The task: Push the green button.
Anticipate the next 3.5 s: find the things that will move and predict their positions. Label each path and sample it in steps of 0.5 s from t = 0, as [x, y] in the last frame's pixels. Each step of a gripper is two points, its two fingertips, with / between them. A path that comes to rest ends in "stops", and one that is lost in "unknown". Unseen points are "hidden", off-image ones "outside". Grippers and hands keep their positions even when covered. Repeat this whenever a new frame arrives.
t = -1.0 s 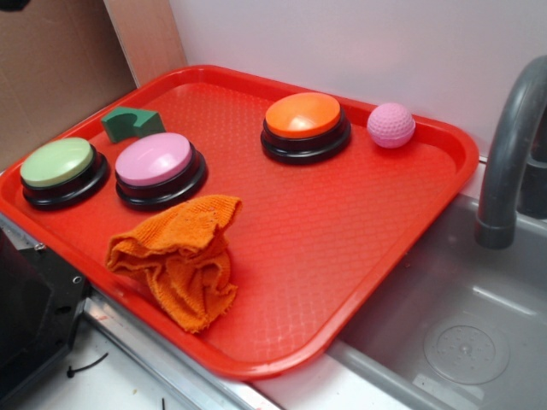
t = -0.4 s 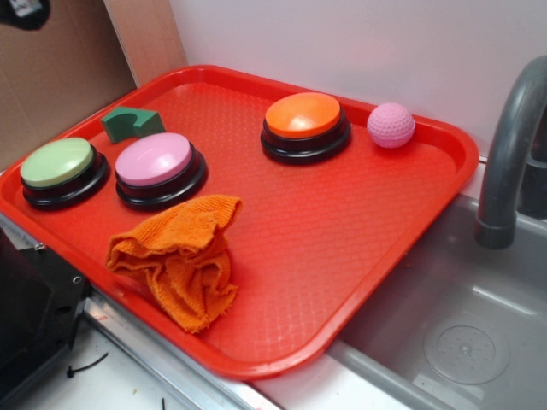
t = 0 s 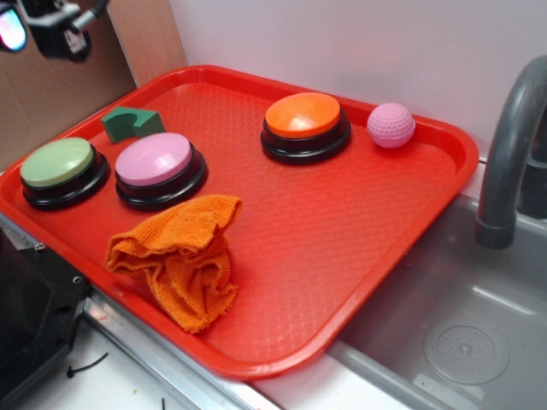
robot's right gripper: [17, 48]/[69, 55] [29, 107]/[79, 117] [30, 142]/[80, 152] [43, 144]/[90, 155] [26, 137]/[75, 149] [6, 115]/[56, 126] outside/[45, 99] outside/[40, 79]

